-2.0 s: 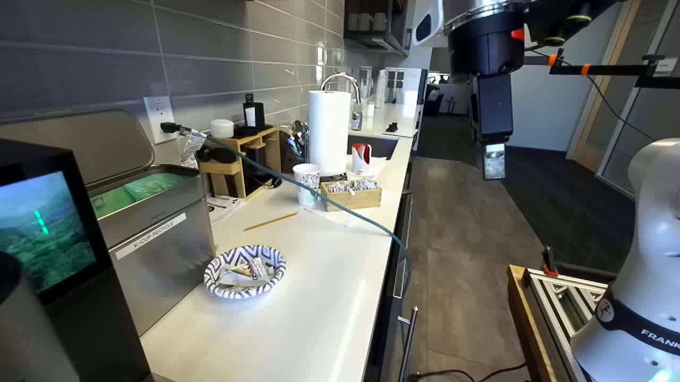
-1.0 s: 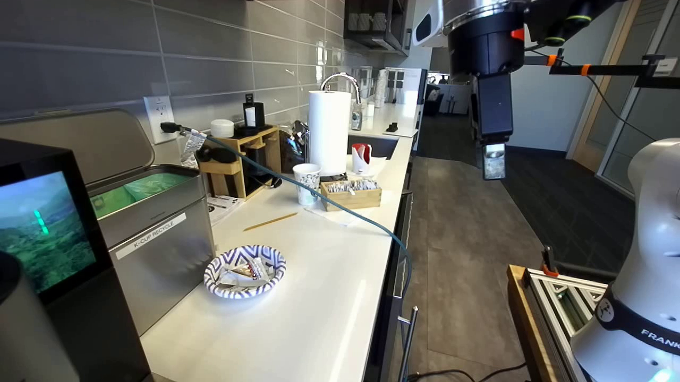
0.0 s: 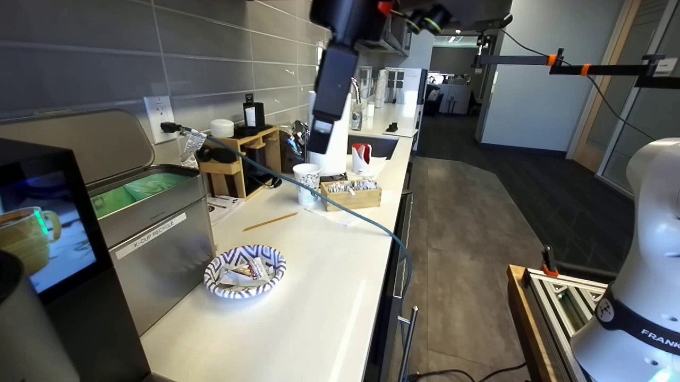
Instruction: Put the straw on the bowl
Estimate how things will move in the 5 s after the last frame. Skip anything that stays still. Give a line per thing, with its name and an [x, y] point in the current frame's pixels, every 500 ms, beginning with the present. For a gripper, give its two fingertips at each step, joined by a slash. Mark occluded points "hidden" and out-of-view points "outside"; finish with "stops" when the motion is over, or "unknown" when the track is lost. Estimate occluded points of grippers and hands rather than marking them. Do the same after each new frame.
gripper: [319, 125]/[317, 150] [283, 105]/[277, 132] [283, 110]/[281, 135] [285, 112]/[294, 137] [292, 125]/[302, 146] [292, 132]/[302, 152] [307, 178]/[321, 194] [315, 177]/[334, 184] [318, 188]/[342, 186] [318, 189]/[341, 187] [291, 194]/[312, 198]

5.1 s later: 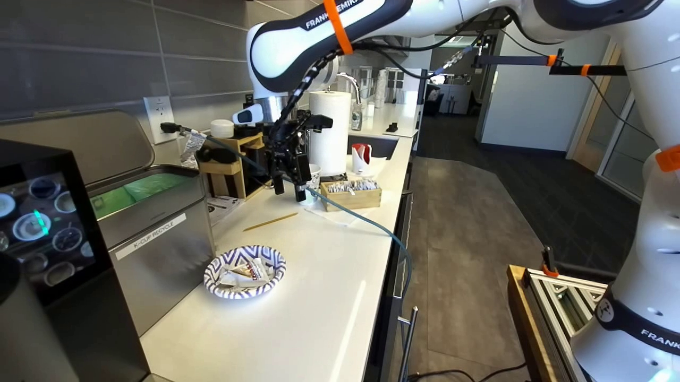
thin brown straw: [271, 222] [271, 222] [271, 222] [271, 222] [271, 222] [271, 222] [271, 222] [271, 222] [271, 223] [267, 216] [261, 199]
gripper: [282, 193]/[302, 200] [266, 202]/[288, 217] [280, 206]/[300, 221] [287, 212]/[304, 223] [269, 217]/[286, 228] [257, 216]/[273, 229] [257, 220]/[271, 234] [262, 220]/[272, 230] [265, 223]/[267, 225] [261, 221]/[262, 221] [254, 196]/[255, 196]

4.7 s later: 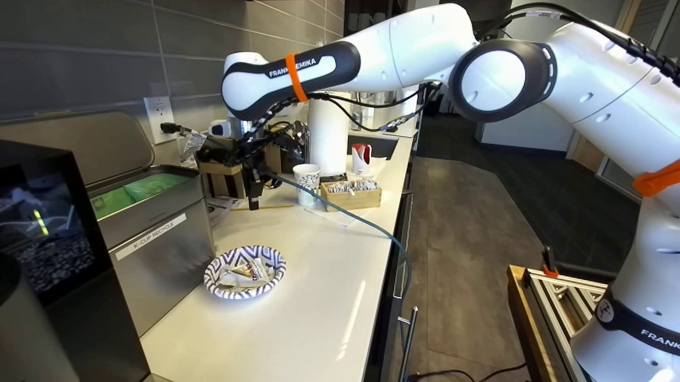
thin brown straw: [261, 208] [262, 193] [270, 195] [268, 214] [266, 232] [261, 244] [257, 256] [250, 267] [239, 277] [228, 299] [231, 291]
gripper: [256, 207]/[256, 208] [255, 193]/[256, 193] [265, 195]/[266, 195] [278, 204]/[279, 204] [262, 233]/[263, 233] [265, 234]/[267, 235] [259, 255]/[261, 255] [248, 270]/[250, 271] [238, 271]/[240, 272] [230, 300]/[232, 301] [221, 291]/[223, 292]

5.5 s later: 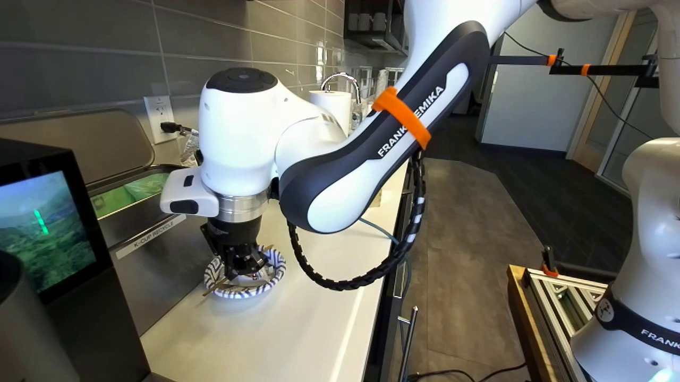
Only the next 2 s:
gripper: [231, 273]/[233, 274] [225, 252]/[242, 267] [253, 148]/[270, 171] [251, 141]/[268, 157] [271, 145]/[302, 147]

